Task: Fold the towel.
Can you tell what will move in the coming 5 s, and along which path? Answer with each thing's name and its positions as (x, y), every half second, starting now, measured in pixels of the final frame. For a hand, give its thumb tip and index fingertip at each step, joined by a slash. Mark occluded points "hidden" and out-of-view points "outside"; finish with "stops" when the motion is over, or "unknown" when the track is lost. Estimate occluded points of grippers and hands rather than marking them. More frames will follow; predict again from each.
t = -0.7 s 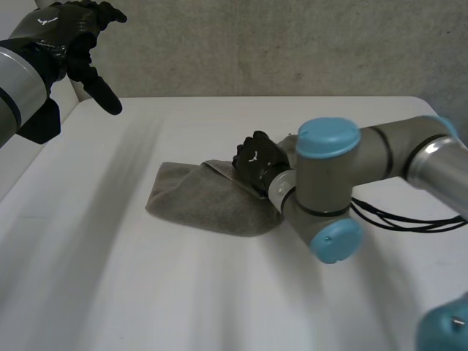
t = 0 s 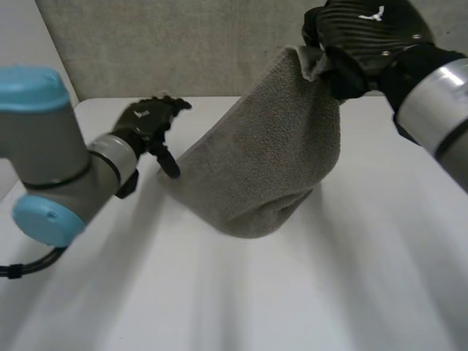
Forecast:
gray towel: (260, 152) (275, 154) (290, 156) (304, 157) (272, 135) (247, 126) (248, 172) (252, 187) (254, 184) (258, 195) (263, 212)
left hand: (175, 173)/(189, 107) (186, 175)/(200, 122) (198, 177)/(210, 137) (209, 179)/(221, 152) (179, 153)/(188, 133) (155, 144)/(163, 128) (158, 203)/(171, 181) (156, 229)/(171, 187) (143, 221)/(155, 186) (118, 219)/(133, 193) (90, 226)/(113, 196)
right hand: (327, 76)/(311, 48) (341, 77)/(327, 49) (355, 77)/(342, 50) (369, 78)/(358, 51) (354, 97)/(342, 73) (344, 131)/(330, 104) (358, 217)/(332, 171) (374, 232)/(354, 197) (385, 219)/(373, 196) (396, 220)/(379, 196) (409, 220)/(385, 197)

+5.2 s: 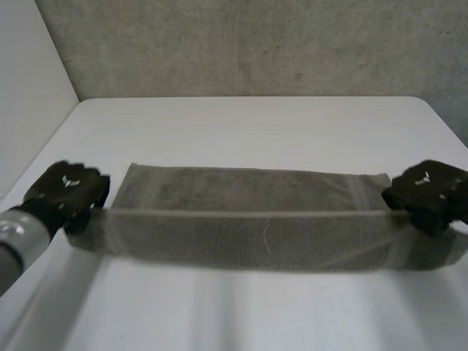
gray towel: (265, 219) (260, 204) (260, 201) (260, 201) (318, 215) (294, 216) (275, 215) (273, 216) (252, 215) stops
left hand: (79, 228)/(105, 197) (123, 187)/(144, 139) (126, 191)/(139, 133) (118, 205)/(124, 140) (120, 211)/(125, 143) (129, 213)/(136, 144) (179, 207)/(195, 134) (200, 191)/(217, 114) (176, 141)/(179, 50) (211, 181)/(218, 106) (219, 205)/(230, 135)
right hand: (414, 220)/(387, 197) (386, 184)/(359, 141) (386, 199)/(364, 158) (394, 227)/(376, 194) outside (215, 223)/(207, 203) (307, 246)/(282, 196) (325, 216)/(305, 182) (222, 220)/(204, 198) (301, 200)/(283, 133) (290, 214)/(273, 152)

